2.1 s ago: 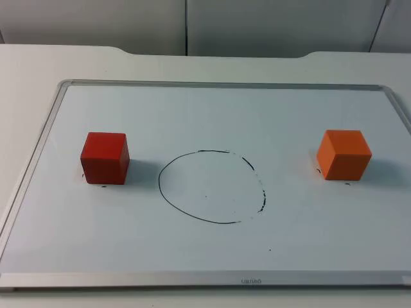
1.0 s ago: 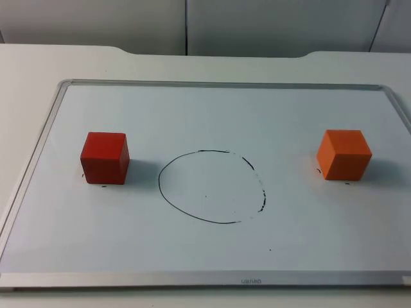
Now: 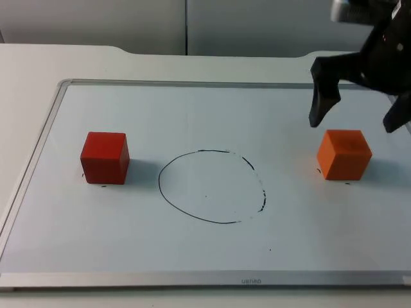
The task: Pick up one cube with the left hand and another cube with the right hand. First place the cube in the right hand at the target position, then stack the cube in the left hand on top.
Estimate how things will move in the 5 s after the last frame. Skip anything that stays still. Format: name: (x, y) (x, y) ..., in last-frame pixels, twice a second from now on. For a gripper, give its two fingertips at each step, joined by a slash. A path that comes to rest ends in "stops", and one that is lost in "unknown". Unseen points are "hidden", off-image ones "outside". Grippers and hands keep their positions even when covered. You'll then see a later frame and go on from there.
red cube: (105, 158) (105, 158) (105, 158) (105, 158) (105, 158) (105, 158) (105, 158) (105, 158) (105, 158) (104, 155) (81, 128)
orange cube: (344, 155) (344, 155) (348, 154) (354, 133) hidden hidden hidden hidden hidden hidden hidden
left gripper: outside outside outside outside outside outside (71, 133)/(147, 132) (75, 164)/(148, 162) (82, 160)/(150, 163) (84, 149)/(130, 158) (59, 119)/(112, 135)
right gripper: (313, 126)/(389, 132) (305, 164)/(375, 171) (324, 163)/(369, 162) (329, 144)/(378, 141) outside outside outside outside outside outside outside

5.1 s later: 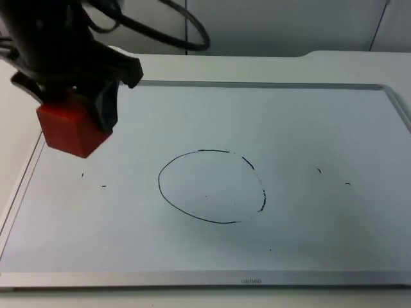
red cube: (76, 123) (44, 61) (13, 84) (6, 130) (16, 128) (22, 127) (25, 126) (40, 124) (88, 121) (152, 111) (197, 118)
orange cube: hidden hidden (280, 61) (230, 132) (221, 158) (216, 174) stops
left gripper: (54, 113)/(108, 131) (20, 44)/(86, 73) (0, 65)/(57, 99) (0, 108)/(52, 147) (0, 108)/(59, 143) (0, 107)/(65, 141) (0, 106)/(67, 140) (14, 105)/(82, 137) (64, 103)/(127, 134) (132, 97)/(186, 124) (179, 106)/(225, 129)
right gripper: outside outside (257, 83)/(301, 54) (213, 154)/(247, 126) (205, 180)/(237, 151) (200, 195)/(232, 167) (185, 178)/(236, 148) outside outside outside outside

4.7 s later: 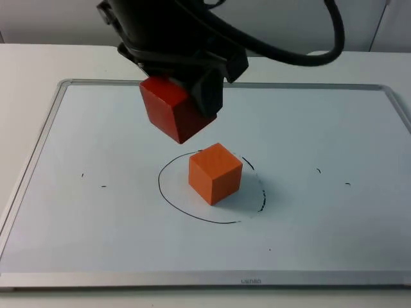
red cube: (178, 107) (210, 125) (213, 141) (216, 148) (221, 149) (222, 150) stops
left gripper: (159, 94)/(210, 117) (192, 114)/(235, 137) (196, 130)/(237, 154) (199, 137)/(240, 161) (204, 136)/(247, 161) (201, 135)/(250, 164) (198, 134)/(253, 167) outside outside outside outside

